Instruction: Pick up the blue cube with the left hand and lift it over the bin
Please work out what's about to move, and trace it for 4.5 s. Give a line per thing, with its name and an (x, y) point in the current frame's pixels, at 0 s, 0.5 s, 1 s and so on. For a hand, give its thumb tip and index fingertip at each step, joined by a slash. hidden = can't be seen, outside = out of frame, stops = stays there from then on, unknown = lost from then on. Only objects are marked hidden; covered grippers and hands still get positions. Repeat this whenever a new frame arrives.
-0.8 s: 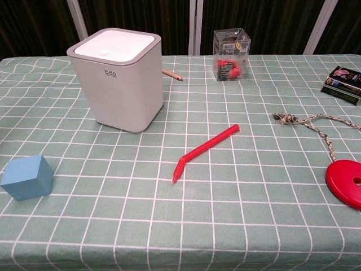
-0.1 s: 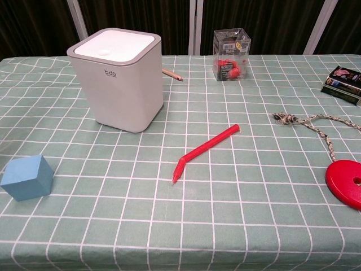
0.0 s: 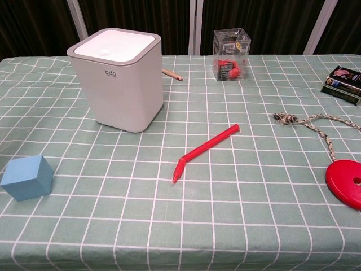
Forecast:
blue cube: (28, 177) (28, 177) (28, 177) (28, 177) (28, 177) (28, 177) (28, 177) (24, 176) (52, 79) (75, 1)
white bin lid: (115, 46) (115, 46) (114, 46) (121, 33) (128, 19) stops
left robot hand: outside (41, 89)/(76, 3) (59, 100)/(93, 35) outside outside (7, 210)/(45, 143) (21, 204)/(55, 145) (33, 189)/(42, 158) outside outside

